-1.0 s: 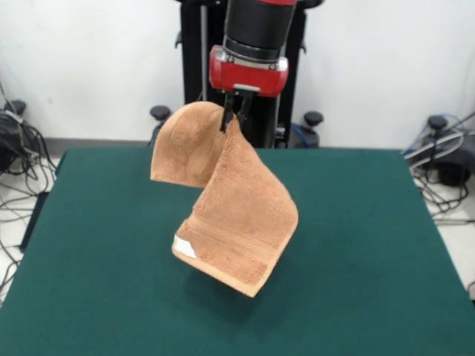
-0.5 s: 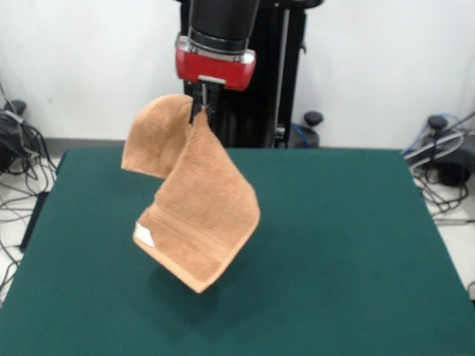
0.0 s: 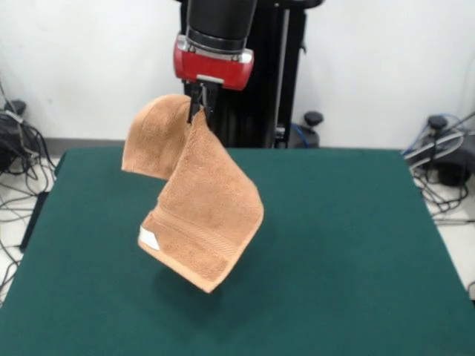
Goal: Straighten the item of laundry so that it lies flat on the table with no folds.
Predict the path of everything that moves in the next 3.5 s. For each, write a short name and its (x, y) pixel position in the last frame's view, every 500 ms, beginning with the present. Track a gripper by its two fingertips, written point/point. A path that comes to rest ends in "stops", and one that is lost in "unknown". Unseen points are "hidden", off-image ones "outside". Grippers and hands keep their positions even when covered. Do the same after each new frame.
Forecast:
peach towel: (194, 195) (198, 197) (206, 200) (210, 202) (212, 205) (225, 215) (233, 220) (234, 222)
gripper: (203, 126)/(203, 126) (207, 128)/(207, 128) (217, 133)/(217, 133) (220, 134)/(220, 134) (222, 137)/(222, 137) (236, 147)/(236, 147) (243, 152)/(243, 152) (244, 155)/(243, 154)

